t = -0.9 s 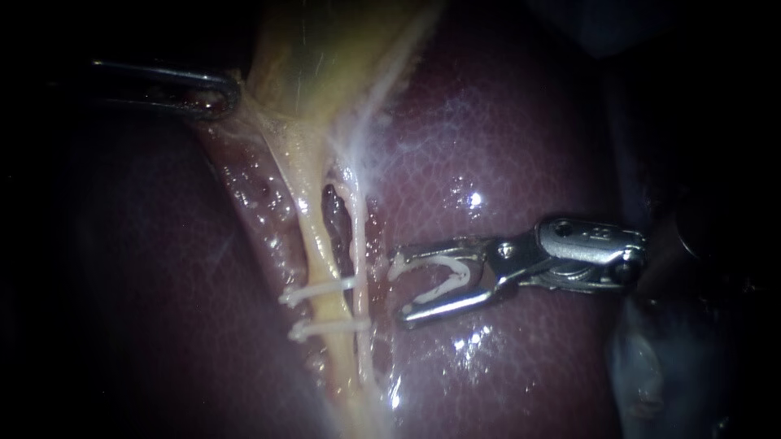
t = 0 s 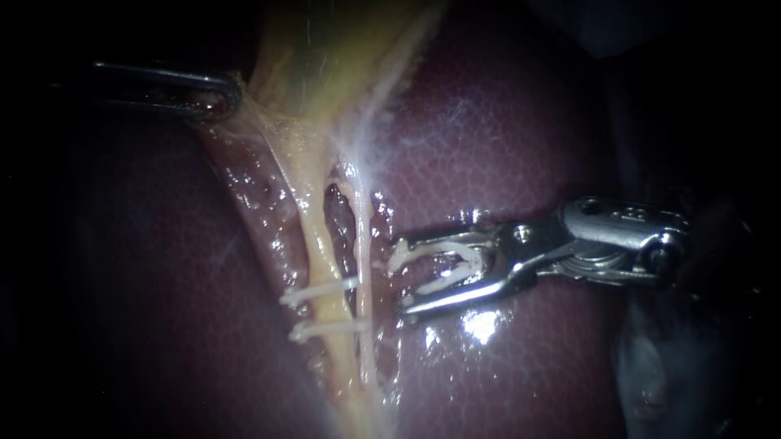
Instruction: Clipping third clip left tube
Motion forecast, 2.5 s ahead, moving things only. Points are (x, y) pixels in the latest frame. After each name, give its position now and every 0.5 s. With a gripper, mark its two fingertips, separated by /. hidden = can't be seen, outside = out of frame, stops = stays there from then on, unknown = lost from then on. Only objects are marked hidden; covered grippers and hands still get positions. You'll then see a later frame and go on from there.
white surgical clip: (439, 267) (398, 242) (368, 242) (333, 251) (317, 238) (310, 228)
right gripper (clip applier): (395, 243)/(403, 312) (357, 217)/(357, 281) (331, 224)/(327, 278) (292, 240)/(290, 295) (271, 229)/(273, 277) (262, 217)/(266, 261)

